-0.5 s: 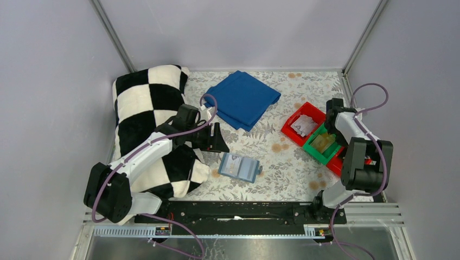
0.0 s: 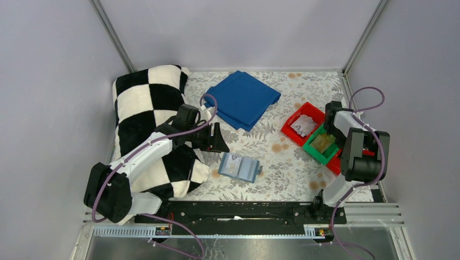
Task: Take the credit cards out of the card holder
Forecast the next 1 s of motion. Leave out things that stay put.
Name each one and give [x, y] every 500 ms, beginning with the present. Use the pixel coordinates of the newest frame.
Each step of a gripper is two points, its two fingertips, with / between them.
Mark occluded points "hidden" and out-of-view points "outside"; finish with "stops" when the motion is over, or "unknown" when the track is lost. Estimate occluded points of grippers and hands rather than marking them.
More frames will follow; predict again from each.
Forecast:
robot's left gripper: [222, 151]/[229, 150] [222, 151]/[229, 150] [217, 137]/[226, 137]
robot's right gripper: [355, 153]/[359, 154] [349, 142]/[361, 147] [325, 108]/[345, 119]

